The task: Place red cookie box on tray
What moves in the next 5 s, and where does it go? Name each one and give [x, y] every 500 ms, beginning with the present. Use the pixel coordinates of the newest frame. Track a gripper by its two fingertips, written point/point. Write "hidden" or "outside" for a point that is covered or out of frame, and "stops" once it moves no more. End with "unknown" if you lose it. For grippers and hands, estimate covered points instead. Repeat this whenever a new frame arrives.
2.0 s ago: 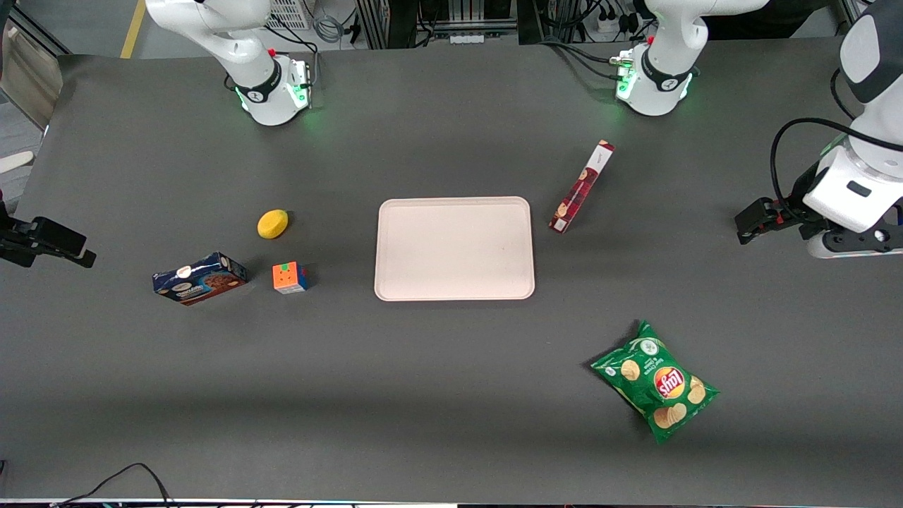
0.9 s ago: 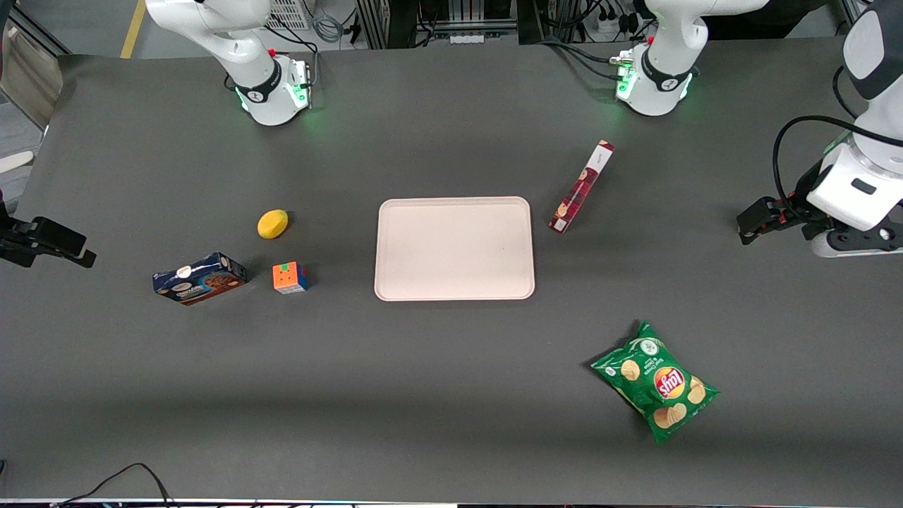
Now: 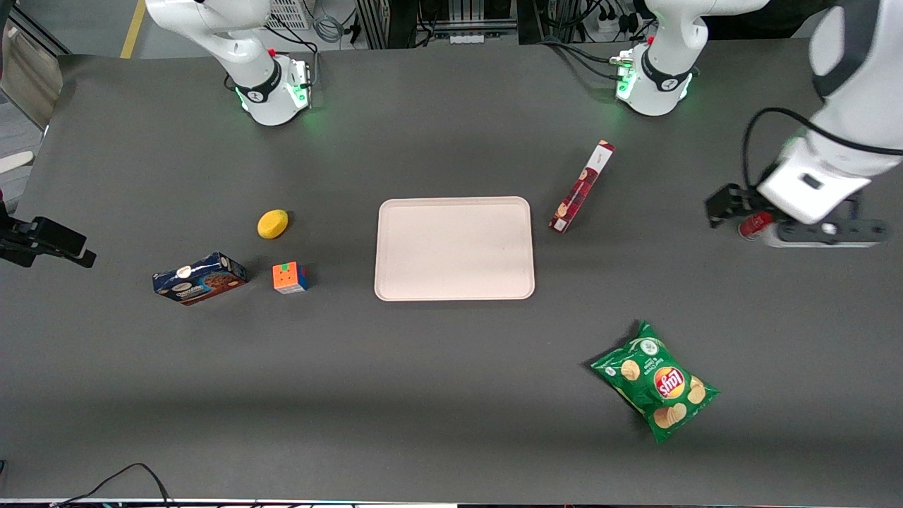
red cookie box: [581, 186] [581, 186] [581, 186] [581, 186] [581, 186] [581, 186] [581, 186] [581, 186] [581, 186] [589, 189] [614, 195]
gripper: [713, 222]/[771, 221] [616, 179]/[670, 190] [609, 176]/[657, 186] [608, 172]/[649, 184] [569, 161]/[604, 175] [562, 166]/[595, 182] [567, 170]/[600, 185] [568, 167]/[600, 182] [570, 169]/[596, 180] [580, 178]/[588, 181] [604, 188]/[611, 190]

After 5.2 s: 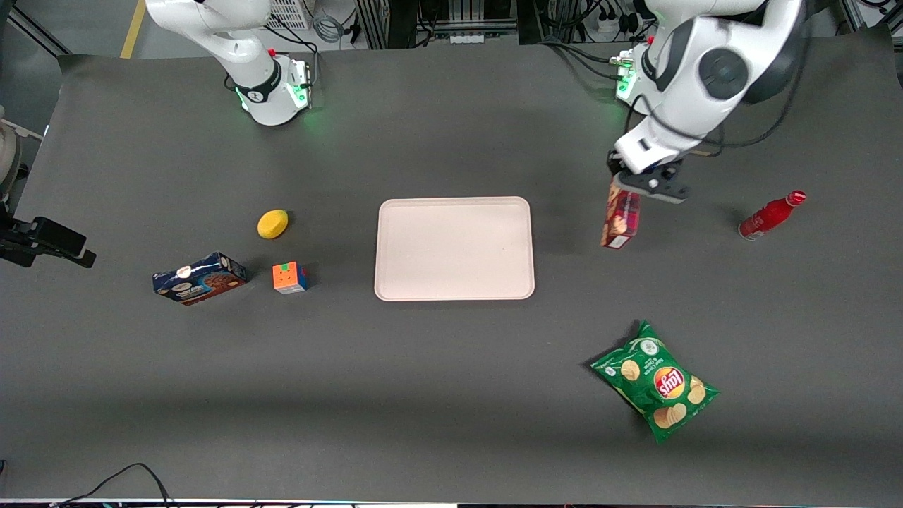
red cookie box: [624, 198] [632, 182] [551, 188] [532, 212] [514, 236] [512, 240] stops
gripper: [622, 180]/[630, 182] [631, 164]/[640, 166] [542, 171]/[551, 171] [520, 204]/[528, 203] [510, 226]/[518, 225] [507, 233]/[514, 233] [502, 234]/[519, 232] [492, 234]/[528, 232] [501, 246]/[540, 242] [556, 229]/[607, 230] [716, 236]/[776, 239]

